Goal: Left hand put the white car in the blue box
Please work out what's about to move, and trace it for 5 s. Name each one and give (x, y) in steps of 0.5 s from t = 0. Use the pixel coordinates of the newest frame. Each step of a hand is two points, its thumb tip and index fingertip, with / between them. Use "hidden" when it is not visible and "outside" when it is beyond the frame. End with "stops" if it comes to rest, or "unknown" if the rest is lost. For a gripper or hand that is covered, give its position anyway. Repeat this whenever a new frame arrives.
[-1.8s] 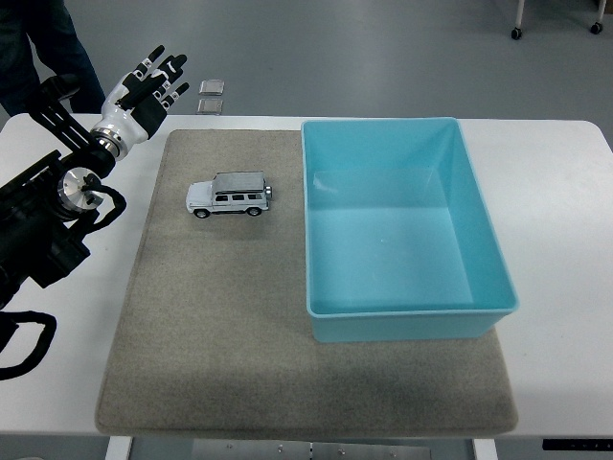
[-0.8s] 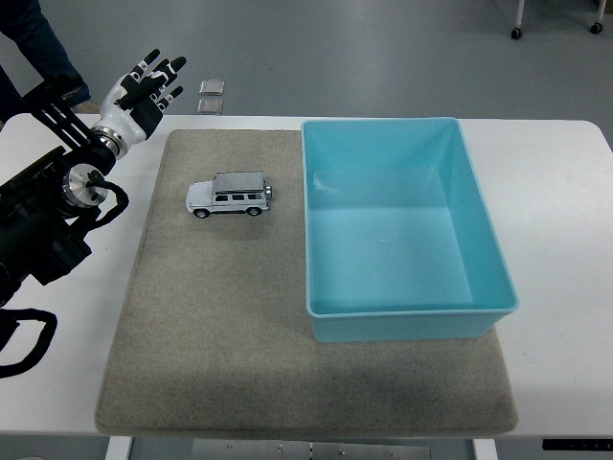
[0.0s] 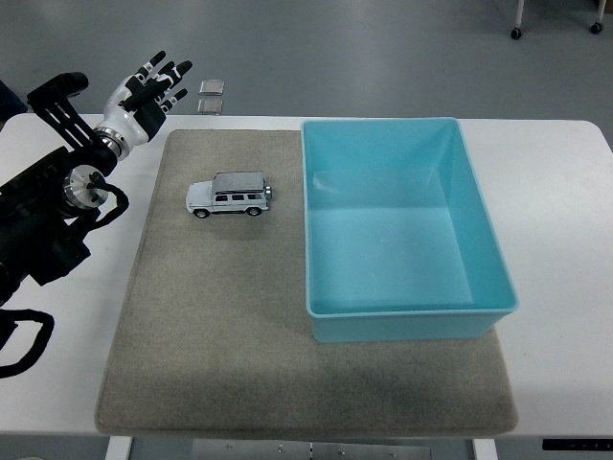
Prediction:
white toy car: (229, 195) (229, 195) (229, 195) (229, 195) (229, 195) (229, 195) (229, 195) (229, 195) (230, 193) (235, 186) (241, 165)
black and white robot hand: (190, 64)/(163, 54) (215, 82)/(192, 57) (235, 110)/(224, 64) (241, 154)/(253, 88) (235, 192)/(267, 128) (230, 210)/(270, 152) (237, 212)/(274, 154) (235, 206)/(271, 143) (240, 210)/(274, 154) (242, 202)/(266, 164) (247, 182)/(266, 146)

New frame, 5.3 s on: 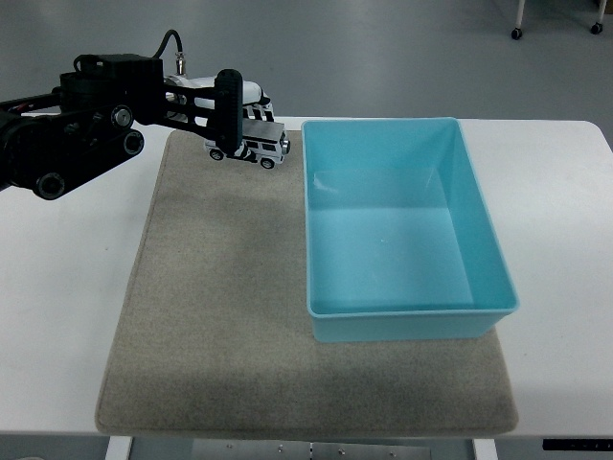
white toy car: (247, 142) (278, 111) (344, 123) (362, 152) (355, 172) (350, 187) (348, 195) stops
black and white robot hand: (253, 159)/(272, 122) (284, 130)/(303, 89) (346, 145)/(369, 100) (364, 174)/(389, 130) (358, 194)/(380, 152) (354, 196)/(384, 152) (351, 177)/(388, 127) (351, 145)/(387, 89) (266, 87)/(271, 14) (223, 74)/(201, 12) (193, 50)/(160, 23)

